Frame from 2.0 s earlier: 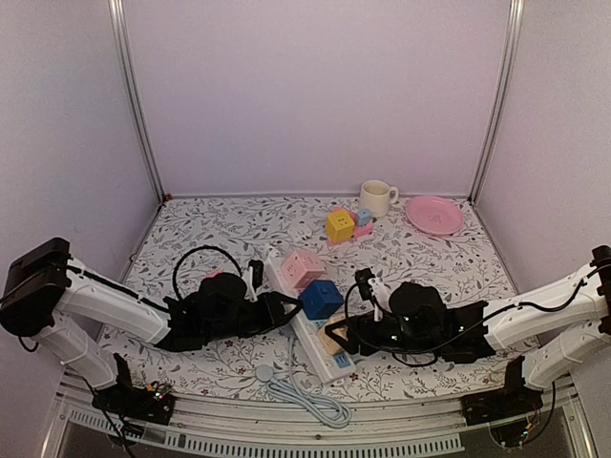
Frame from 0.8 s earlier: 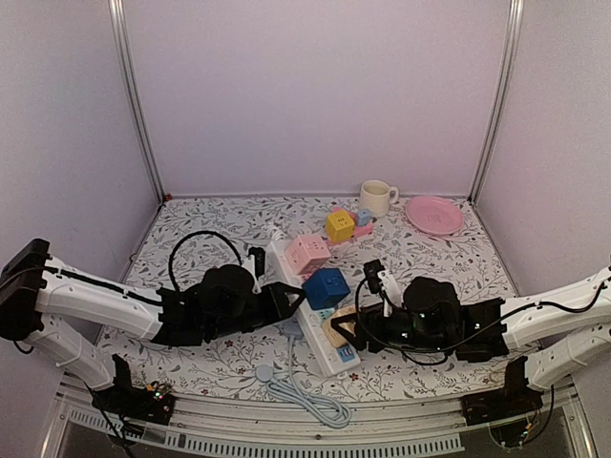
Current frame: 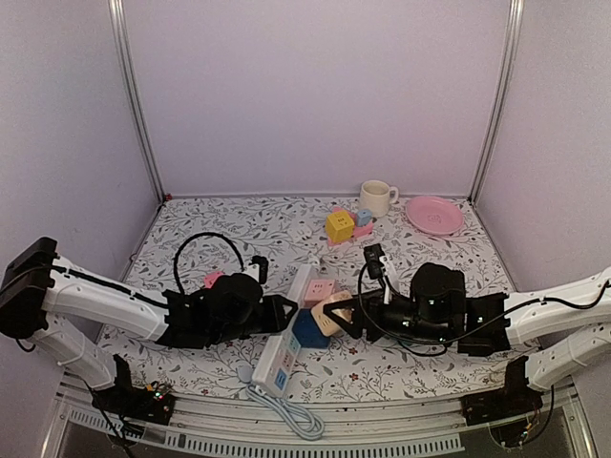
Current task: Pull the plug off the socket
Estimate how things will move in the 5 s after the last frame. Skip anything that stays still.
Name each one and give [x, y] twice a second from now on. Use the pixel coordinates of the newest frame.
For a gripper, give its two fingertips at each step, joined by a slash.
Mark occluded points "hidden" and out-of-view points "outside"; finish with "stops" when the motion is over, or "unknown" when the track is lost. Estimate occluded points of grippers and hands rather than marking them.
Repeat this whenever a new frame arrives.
white power strip: [287, 329] [287, 329] [291, 332] [295, 334] [295, 334] [295, 334] [302, 336] [314, 340] [332, 344] [343, 345] [345, 345]
beige cube plug: [331, 313] [374, 313] [379, 306] [385, 299] [381, 290] stops
dark blue cube plug: [311, 328] [312, 328] [317, 332] [323, 335] [323, 335] [321, 335] [327, 334] [335, 332] [347, 330] [356, 329] [358, 329]
pink cube plug: [322, 296] [323, 297] [329, 302] [334, 306] [334, 306] [334, 306] [334, 304] [333, 300] [336, 298] [346, 299] [348, 298]
robot's left gripper: [285, 309]/[295, 307] [284, 309]/[294, 308] [297, 308]/[307, 307] [297, 313]/[307, 312] [298, 313]/[308, 313] [298, 313]/[308, 313] [299, 313]/[310, 313] [299, 314]/[312, 314] [300, 322]/[324, 324] [312, 334]/[335, 334] [324, 332]/[338, 328]
robot's right gripper: [326, 308]/[342, 302] [369, 305]/[385, 309] [393, 295]/[409, 302] [385, 296]/[408, 305] [352, 317]/[375, 325] [332, 332]/[353, 343] [321, 330]/[335, 344] [324, 329]/[334, 342] [345, 316]/[361, 323] [352, 317]/[368, 323] [353, 318]/[370, 323]

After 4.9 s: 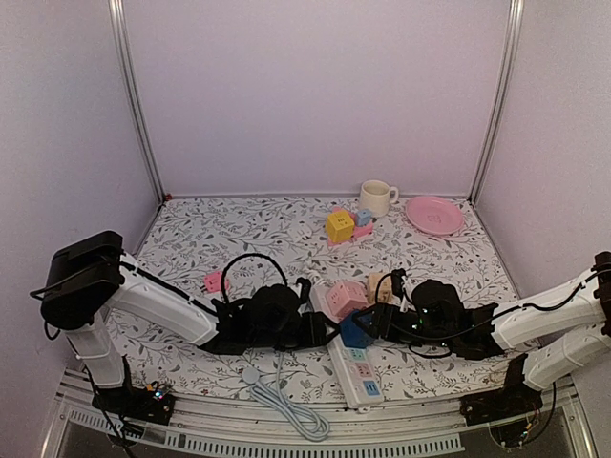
white power strip: [345, 345] [343, 340] [336, 340] [328, 344] [327, 344] [335, 344] [349, 323] [359, 310] [354, 313] [341, 315] [344, 314]
dark blue cube plug: [358, 329] [358, 326] [355, 332] [352, 342] [353, 342] [360, 342] [371, 321] [379, 307] [374, 311] [363, 311] [365, 311]
pink cube plug: [347, 299] [352, 295] [358, 299] [361, 307] [362, 308] [366, 305] [380, 282] [388, 266] [380, 269] [368, 267] [370, 267]
robot's left gripper: [323, 332]/[339, 328] [328, 328]/[337, 324] [326, 323]/[335, 321] [325, 323]/[334, 322] [325, 323]/[334, 322] [322, 324]/[342, 322] [336, 329]/[358, 330] [354, 333]/[370, 335] [349, 338]/[359, 339] [335, 338]/[346, 339] [339, 338]/[349, 338]
robot's right gripper: [353, 318]/[370, 323] [353, 315]/[371, 320] [345, 322]/[368, 326] [338, 330]/[363, 334] [341, 333]/[359, 342] [350, 329]/[364, 337] [367, 303]/[385, 308] [373, 297]/[391, 299] [368, 301]/[386, 304] [356, 301]/[373, 303] [362, 299]/[378, 301]

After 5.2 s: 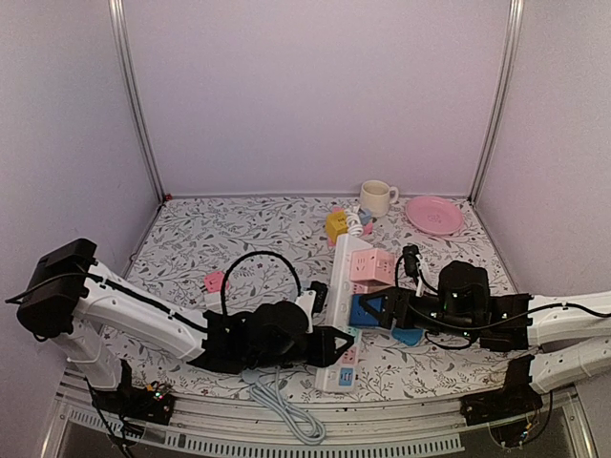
white power strip: [345, 314] [345, 314] [347, 315] [331, 314] [322, 310] [319, 309] [320, 308] [323, 308] [345, 311] [366, 316] [375, 322]
dark blue cube plug: [367, 311] [367, 311] [368, 311] [369, 309] [374, 312] [377, 323] [374, 330] [374, 332] [380, 333] [387, 337] [394, 343]
pink cube plug: [371, 266] [373, 267] [373, 268] [354, 270] [341, 264] [339, 263] [342, 263] [348, 265] [375, 272] [401, 281] [414, 288]
robot's left gripper: [339, 338]/[349, 338] [339, 337]/[349, 338] [341, 338]/[351, 338] [327, 334]/[337, 333] [317, 333]/[327, 332] [316, 332]/[327, 331] [317, 332]/[328, 332] [319, 332]/[330, 332] [335, 333]/[346, 336] [360, 342]/[371, 347] [363, 345]/[374, 350]
robot's right gripper: [362, 299]/[378, 301] [362, 299]/[379, 302] [362, 301]/[379, 303] [360, 298]/[377, 301] [370, 298]/[387, 301] [369, 313]/[388, 317] [363, 312]/[389, 318] [365, 298]/[391, 306] [383, 286]/[403, 295] [396, 287]/[414, 299] [407, 287]/[417, 296]

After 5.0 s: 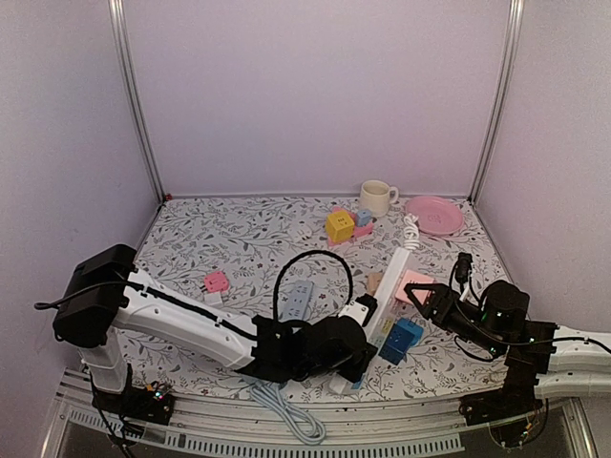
white power strip: [375, 322] [373, 327] [369, 331] [366, 333] [364, 334] [359, 333] [352, 332] [346, 332] [342, 333] [291, 314] [267, 299]
pink cube plug: [414, 288] [410, 293] [407, 296] [406, 298] [405, 297] [401, 297] [396, 297] [392, 298] [391, 298] [402, 290] [408, 289]
robot's left gripper: [363, 345]/[374, 350] [357, 351]/[368, 355] [355, 353]/[366, 357] [353, 354]/[363, 358] [351, 354]/[362, 358] [344, 354]/[355, 358] [336, 355]/[346, 359] [331, 355]/[341, 359] [326, 354]/[336, 358] [272, 324]/[283, 322] [268, 321]/[279, 319]
robot's right gripper: [407, 287]/[417, 296] [402, 294]/[412, 302] [401, 296]/[411, 304] [400, 297]/[409, 305] [399, 297]/[409, 304] [394, 296]/[403, 304] [389, 296]/[399, 304] [386, 297]/[395, 304] [385, 297]/[394, 306] [396, 289]/[407, 297] [398, 291]/[411, 299]

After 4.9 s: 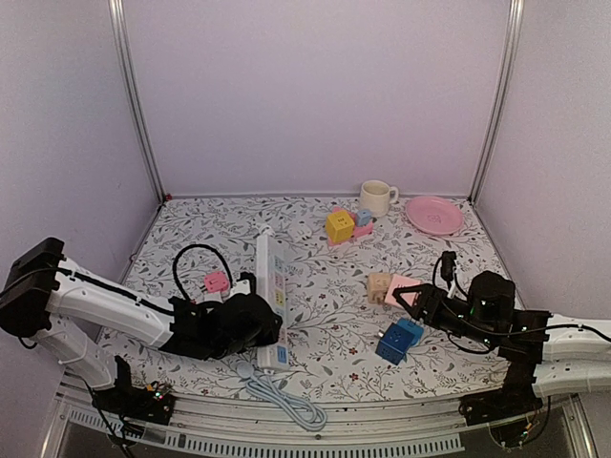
white power strip: [272, 302] [250, 287] [228, 277] [242, 288] [242, 294] [241, 297] stops
pink cube plug: [403, 291] [425, 283] [422, 295] [412, 291] [403, 275] [403, 275] [404, 275] [404, 275] [404, 275] hidden [404, 275]
yellow cube plug: [340, 226] [340, 226] [340, 226] [340, 226] [340, 226] [340, 226] [340, 226] [340, 226] [334, 242] [327, 273] [313, 306]
pink triangular socket: [348, 228] [348, 228] [348, 228] [348, 228] [348, 228] [348, 228] [348, 228] [348, 228] [338, 244] [324, 271] [304, 300]
robot's left gripper: [268, 322]/[279, 320] [247, 306]/[257, 304] [223, 295]/[232, 293] [238, 303]/[247, 301] [231, 303]/[255, 300] [214, 298]/[244, 295] [207, 292]/[235, 288] [208, 297]/[235, 293] [218, 304]/[241, 297] [238, 313]/[258, 303] [269, 309]/[286, 297]
robot's right gripper: [396, 291]/[408, 299] [417, 281]/[430, 292] [414, 295]/[429, 304] [409, 284]/[431, 295] [405, 255]/[432, 269] [370, 226]/[401, 234] [336, 219]/[366, 217] [327, 228]/[351, 223] [333, 242]/[351, 237] [317, 282]/[335, 271] [301, 320]/[319, 303]

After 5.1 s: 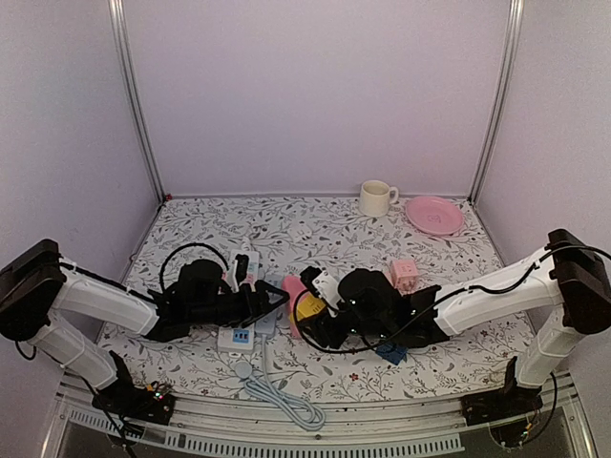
yellow cube plug: [311, 310] [306, 334] [304, 336] [302, 328] [309, 326] [320, 322] [322, 319] [332, 308] [345, 308] [347, 314] [346, 315]
pink triangular socket: [301, 304] [295, 322] [294, 324] [291, 313] [298, 309] [306, 304] [301, 308] [280, 318] [271, 318] [268, 316] [268, 314]
small grey-blue plug: hidden hidden hidden hidden hidden [333, 297] [327, 300] [307, 310] [299, 309] [297, 305] [299, 303]
robot's left gripper: [272, 309]/[289, 298] [285, 321]/[299, 313] [293, 319]/[299, 316] [287, 307]/[295, 304] [293, 302]/[300, 300] [301, 297]/[308, 295] [299, 298]/[307, 295] [270, 314]/[279, 313] [267, 310]/[276, 309] [264, 306]/[273, 305] [265, 305]/[274, 304]
robot's right gripper: [300, 322]/[318, 305] [294, 343]/[312, 325] [292, 347]/[311, 329] [291, 338]/[310, 320] [298, 335]/[317, 317] [309, 331]/[326, 313] [306, 332]/[325, 313] [312, 320]/[334, 302] [335, 303]/[356, 296] [334, 319]/[356, 315] [333, 320]/[356, 316]

